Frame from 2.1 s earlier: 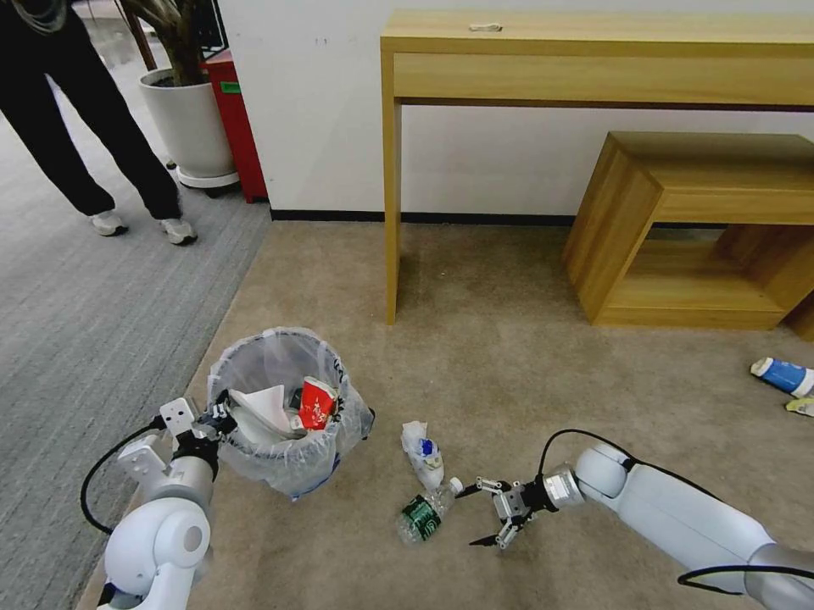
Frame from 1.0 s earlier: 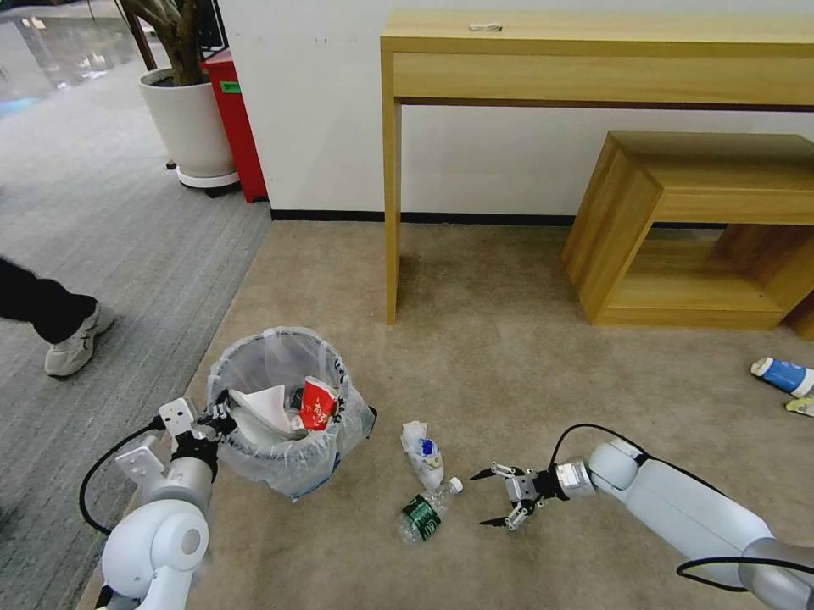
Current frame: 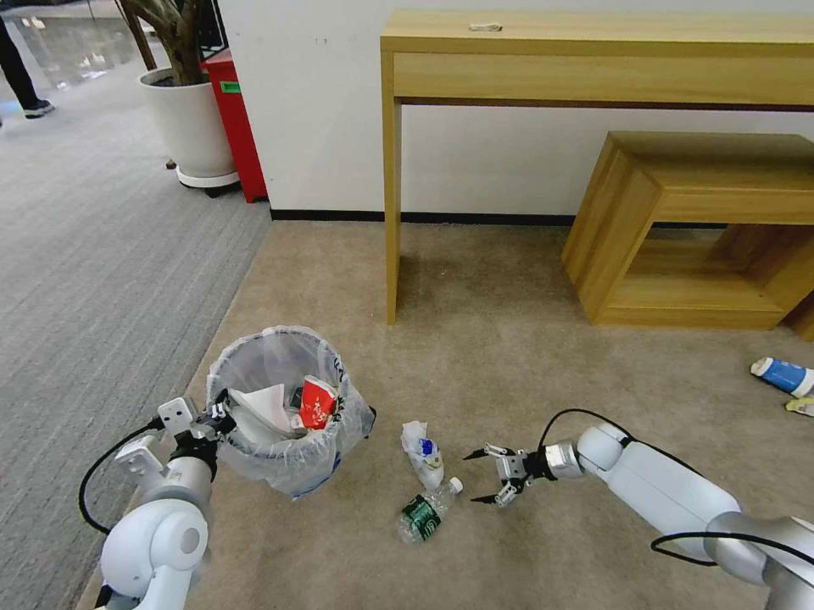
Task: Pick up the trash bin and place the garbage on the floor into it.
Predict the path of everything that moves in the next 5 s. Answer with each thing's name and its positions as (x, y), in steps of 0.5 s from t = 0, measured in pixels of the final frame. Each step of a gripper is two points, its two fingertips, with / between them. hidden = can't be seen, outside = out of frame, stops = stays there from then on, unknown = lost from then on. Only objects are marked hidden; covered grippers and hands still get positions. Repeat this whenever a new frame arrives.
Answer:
robot's right gripper: (467, 458)/(475, 499) (455, 449)/(463, 489) (435, 453)/(445, 493) (416, 467)/(427, 507) (412, 483)/(423, 521) (416, 498)/(426, 532) (422, 511)/(427, 529) (426, 521)/(426, 521) (428, 510)/(428, 511) (446, 470)/(446, 470) (447, 483)/(448, 493)

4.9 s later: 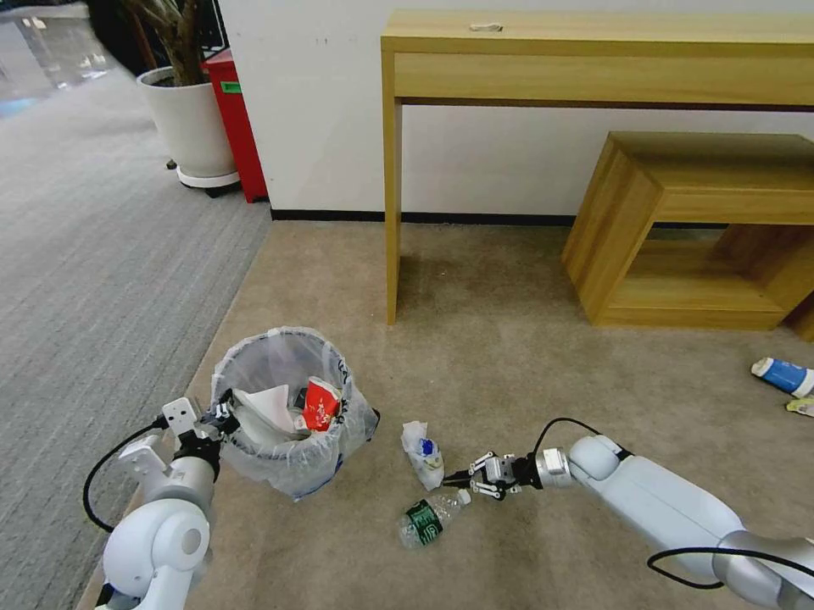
clear plastic bottle with green label: (431, 518) (431, 518) (431, 518) (431, 518) (427, 512) (424, 508) (423, 508) (421, 510) (419, 511) (421, 495) (426, 466)
robot's right gripper: (447, 480)/(447, 485) (454, 490)/(460, 523) (462, 486)/(469, 533) (460, 489)/(466, 532) (459, 499)/(465, 539) (460, 504)/(465, 540) (460, 498)/(464, 529) (455, 494)/(458, 522) (446, 502)/(447, 517) (452, 502)/(453, 516) (464, 470)/(463, 483)

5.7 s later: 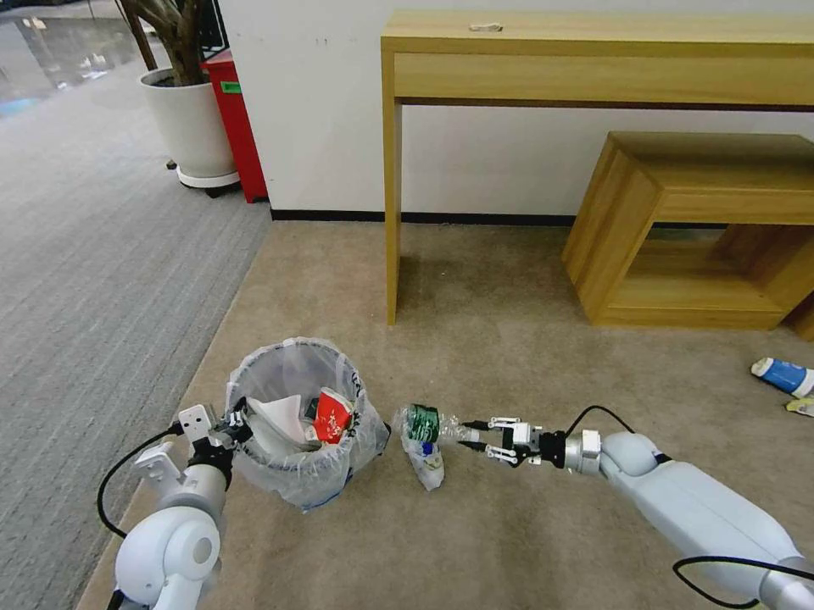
trash bin with plastic liner: (307, 422) (309, 424) (312, 426) (317, 418) (320, 412) stops
clear plastic bottle with green label: (432, 426) (417, 383) (385, 367) (354, 363) (317, 369) (280, 379) (281, 376) (288, 375) (301, 375) (316, 375) (317, 378)
robot's left gripper: (244, 402)/(245, 402) (248, 403)/(249, 403) (250, 403)/(251, 403) (254, 393)/(255, 392) (257, 386)/(258, 386) stops
robot's right gripper: (463, 427)/(461, 440) (451, 387)/(449, 402) (423, 373)/(420, 390) (394, 369)/(392, 386) (365, 372)/(362, 391) (331, 378)/(329, 398) (327, 376)/(326, 394) (333, 375)/(331, 393) (342, 371)/(340, 398) (352, 357)/(347, 420) (372, 319)/(361, 379)

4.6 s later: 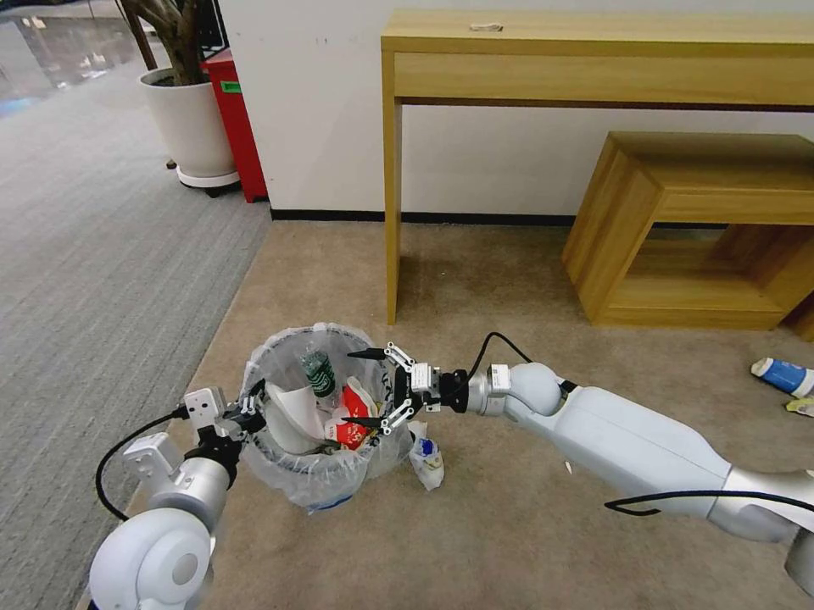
trash bin with plastic liner: (326, 416) (324, 417) (304, 421) (282, 424) stops
clear plastic bottle with green label: (319, 375) (317, 379) (298, 384) (275, 388) stops
robot's left gripper: (262, 385)/(264, 384) (260, 389)/(261, 389) (244, 389)/(245, 388) (213, 397)/(214, 397) stops
robot's right gripper: (352, 357)/(347, 420) (386, 307)/(372, 365) (447, 296)/(426, 346) (459, 323)/(439, 367) (455, 372)/(438, 414) (462, 421)/(440, 457) (457, 448)/(433, 484) (479, 446)/(446, 468) (495, 456)/(462, 471) (479, 466)/(448, 482) (480, 463)/(449, 480)

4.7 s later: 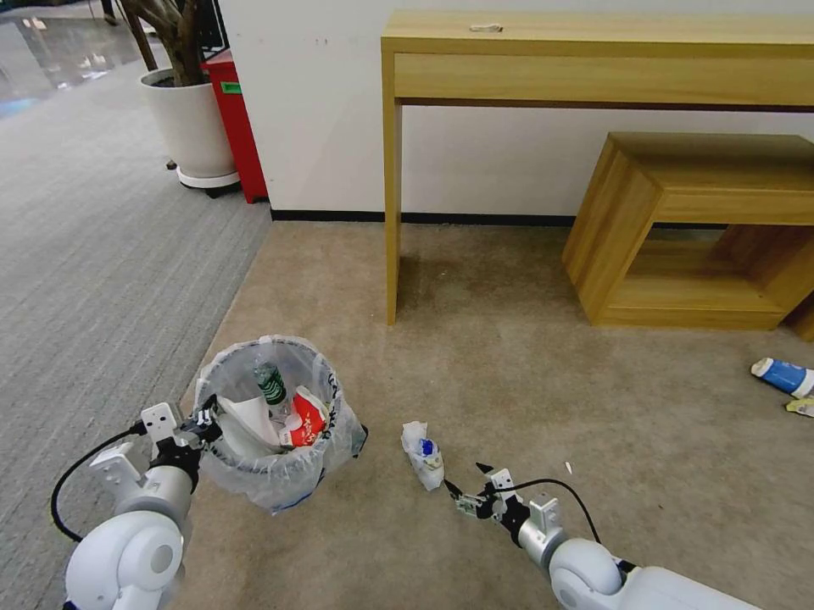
crumpled white and blue plastic bag: (424, 455) (424, 455) (424, 455) (424, 455) (424, 455) (424, 455) (421, 455) (415, 455) (422, 449) (425, 412) (413, 370)
robot's right gripper: (478, 465)/(446, 482) (477, 460)/(446, 476) (465, 460)/(434, 477) (461, 454)/(432, 470) (457, 458)/(428, 474) (453, 456)/(425, 473) (443, 454)/(417, 470) (428, 458)/(413, 468) (429, 463)/(429, 463) (432, 416)/(432, 416) (423, 383)/(423, 383)

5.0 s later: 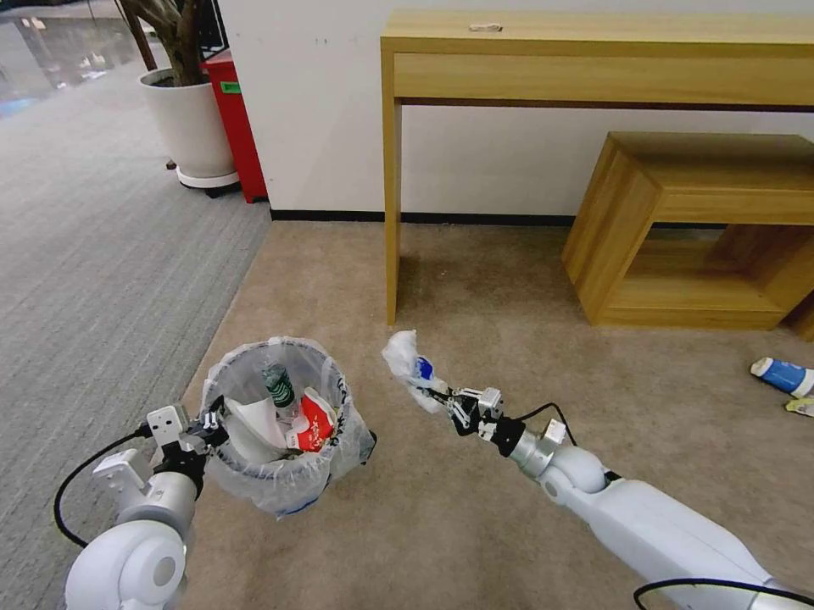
trash bin with plastic liner: (286, 424) (294, 431) (299, 432) (300, 426) (300, 422) (300, 422) (302, 423) stops
clear plastic bottle with green label: (280, 388) (287, 394) (293, 395) hidden (294, 385) (296, 384) (297, 384) stops
crumpled white and blue plastic bag: (413, 370) (389, 367) (337, 359) (286, 369) (270, 386) (277, 400) (281, 404) (280, 395) (282, 397) (290, 409) (298, 416)
robot's left gripper: (221, 401)/(222, 401) (230, 405)/(231, 404) (235, 404)/(237, 403) (234, 398)/(235, 398) (232, 394)/(234, 393) (234, 392)/(235, 392) (235, 394)/(237, 394) stops
robot's right gripper: (423, 383)/(423, 383) (405, 382)/(405, 383) (354, 377)/(354, 377) (308, 386)/(308, 386) (297, 409)/(297, 409) (305, 422)/(305, 422) (306, 419)/(306, 419) (305, 409)/(305, 409) (309, 407)/(308, 412) (317, 395)/(311, 436) (330, 382)/(321, 447)

